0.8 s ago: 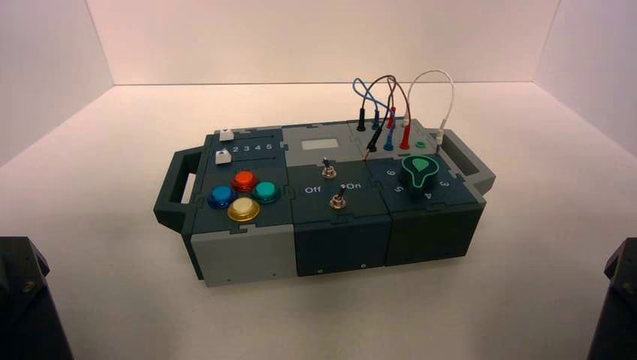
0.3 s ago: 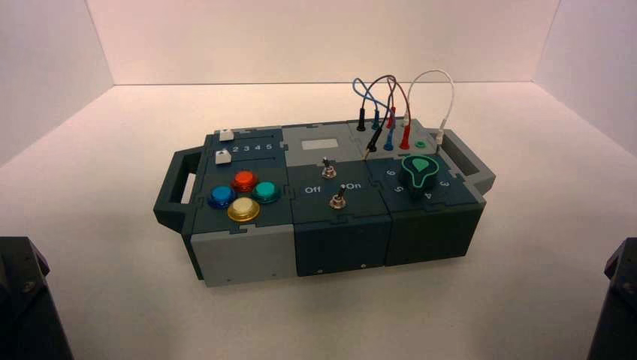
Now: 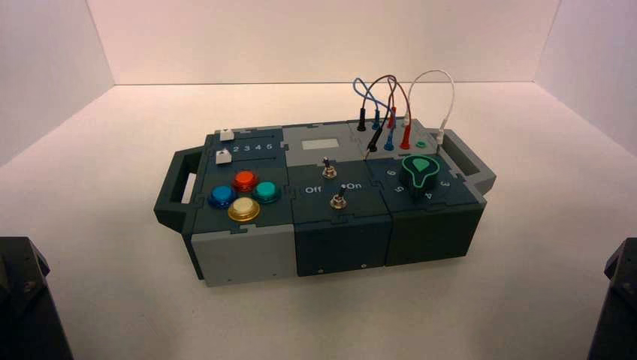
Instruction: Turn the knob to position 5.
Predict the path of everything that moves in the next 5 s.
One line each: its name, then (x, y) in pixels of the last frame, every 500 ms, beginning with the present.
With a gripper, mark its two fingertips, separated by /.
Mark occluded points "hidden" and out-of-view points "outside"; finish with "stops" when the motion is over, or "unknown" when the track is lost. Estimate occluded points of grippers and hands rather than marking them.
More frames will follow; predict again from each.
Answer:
left gripper: outside (181, 25)/(189, 19) (226, 63)/(233, 58) (251, 82)/(259, 77) (257, 83)/(265, 78) (259, 81)/(267, 76) stops
right gripper: outside outside (504, 75)/(512, 79) (499, 120)/(507, 124) (485, 163)/(493, 167) (469, 177)/(477, 180) (454, 185)/(462, 187) (441, 186)/(448, 187) (435, 188)/(442, 189) (430, 189)/(437, 190) (426, 189)/(433, 190)

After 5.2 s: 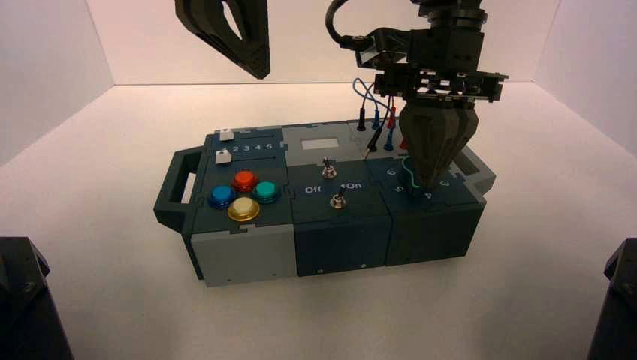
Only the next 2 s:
right gripper: (424, 189)/(431, 190) (418, 186)/(426, 187) (412, 181)/(420, 182) (424, 179)/(432, 180) (435, 177)/(443, 178)

